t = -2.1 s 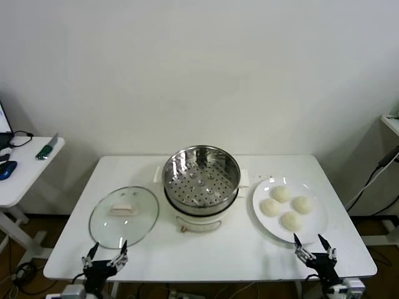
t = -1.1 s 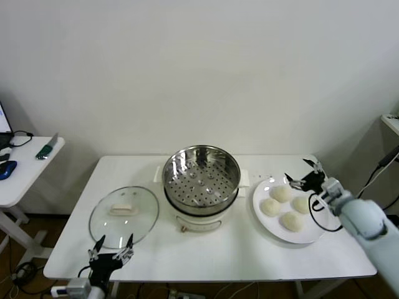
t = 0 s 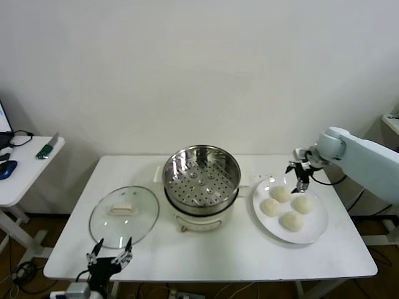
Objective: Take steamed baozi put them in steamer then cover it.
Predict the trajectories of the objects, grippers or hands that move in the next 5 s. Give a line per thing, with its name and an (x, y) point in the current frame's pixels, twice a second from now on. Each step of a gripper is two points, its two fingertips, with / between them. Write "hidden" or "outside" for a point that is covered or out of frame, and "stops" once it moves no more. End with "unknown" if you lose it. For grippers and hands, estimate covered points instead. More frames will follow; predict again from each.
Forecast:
white baozi: (281, 194) (281, 194) (281, 194) (279, 192) (272, 182) (251, 144) (209, 156) (206, 161) (204, 166) stops
robot's right gripper: (289, 174)/(294, 194) (286, 179)/(291, 197) (285, 184)/(290, 202) (282, 186)/(285, 201) (279, 175)/(283, 189) (244, 138)/(255, 151) (203, 152)/(220, 160) (200, 162)/(217, 166) (196, 162)/(214, 167) (193, 158)/(214, 165) (210, 150)/(232, 158)

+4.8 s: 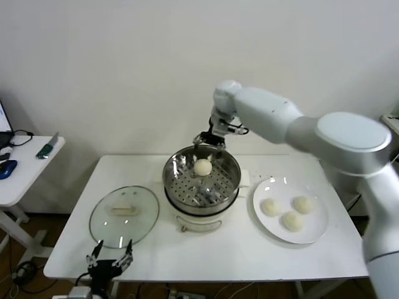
white baozi: (270, 207) (270, 207) (270, 207) (270, 207) (270, 207) (269, 207) (271, 201) (266, 174) (230, 156) (200, 162) (185, 175)
robot's left gripper: (102, 239)/(130, 238) (102, 239)/(130, 238) (101, 236)/(129, 235) (99, 237)/(127, 236) (97, 238)/(126, 237) (97, 238)/(126, 237) (97, 237)/(126, 236) (98, 234)/(127, 233) stops
robot's right gripper: (198, 151)/(219, 158) (237, 149)/(258, 164) (280, 170)/(291, 192) (282, 187)/(289, 208) (274, 193)/(278, 213) (271, 198)/(275, 216) (272, 199)/(275, 210) (272, 169)/(276, 181) (228, 145)/(233, 158) (189, 158)/(193, 170) (182, 170)/(186, 181)

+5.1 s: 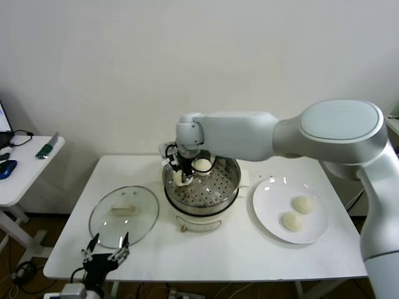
white baozi: (292, 221) (292, 221) (292, 221) (292, 221) (292, 221) (292, 221) (291, 221) (291, 218) (284, 206) (255, 167) (218, 167)
robot's right gripper: (182, 171)/(186, 183) (180, 168)/(187, 188) (194, 159)/(202, 180) (256, 162)/(265, 185) (289, 192)/(297, 215) (295, 203)/(302, 225) (293, 209)/(299, 231) (292, 213)/(297, 232) (288, 202)/(294, 220) (260, 150)/(273, 167) (206, 162)/(227, 172)

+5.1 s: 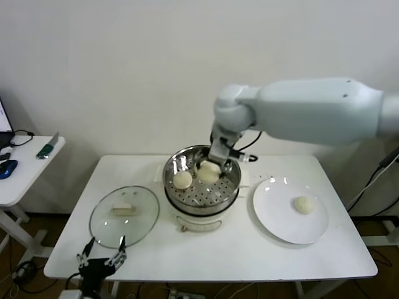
white baozi: (209, 173) (206, 194) (203, 196) stops
robot's right gripper: (201, 169)/(222, 178) (199, 190)/(219, 195) (194, 195)/(214, 200) (192, 192)/(215, 198) (216, 164)/(238, 175) (279, 145)/(294, 165) (311, 173)/(322, 194) (312, 188)/(321, 209) (303, 193)/(310, 213) (302, 196)/(309, 214) (304, 193)/(310, 209)

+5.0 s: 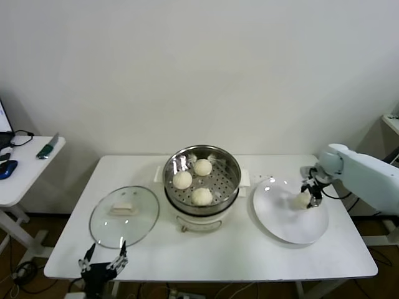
white baozi: (304, 199) (276, 191) (248, 182) (221, 174) (220, 180) stops
robot's left gripper: (94, 242)/(123, 239) (95, 239)/(124, 236) (92, 238)/(122, 235) (89, 237)/(119, 234) (89, 237)/(119, 233) (89, 237)/(119, 233) (90, 236)/(120, 233) (93, 231)/(123, 231) (92, 217)/(122, 219) (93, 212)/(123, 216) (85, 205)/(113, 214)
robot's right gripper: (304, 193)/(310, 209) (286, 161)/(293, 178) (236, 150)/(244, 168) (220, 166)/(228, 183) (220, 172)/(226, 189) (220, 170)/(226, 190) (219, 154)/(222, 175) (232, 119)/(220, 138) (289, 124)/(268, 136) (324, 160)/(300, 164) (329, 203)/(304, 204)

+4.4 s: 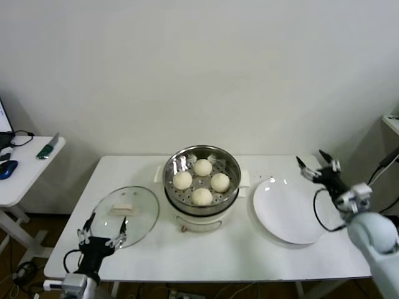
glass lid with white handle: (124, 217) (124, 217) (124, 217) (124, 217) (124, 217) (124, 217) (124, 217) (122, 216) (119, 207) (105, 186) (133, 168)
robot's left gripper: (94, 213)/(124, 216) (86, 207)/(115, 215) (95, 203)/(114, 214) (107, 204)/(118, 217) (113, 201)/(121, 214) (115, 193)/(122, 206) (117, 195)/(121, 203) (119, 199)/(119, 201) (114, 190)/(115, 191) (96, 168)/(97, 169) (120, 149)/(121, 150)
robot's right gripper: (320, 151)/(297, 156) (330, 197)/(305, 198) (325, 216)/(300, 216) (324, 224)/(299, 223) (326, 228)/(300, 226) (326, 230)/(300, 228) (324, 229)/(298, 227) (322, 228)/(296, 226) (323, 226)/(297, 225) (322, 227)/(296, 226) (320, 223)/(293, 222)

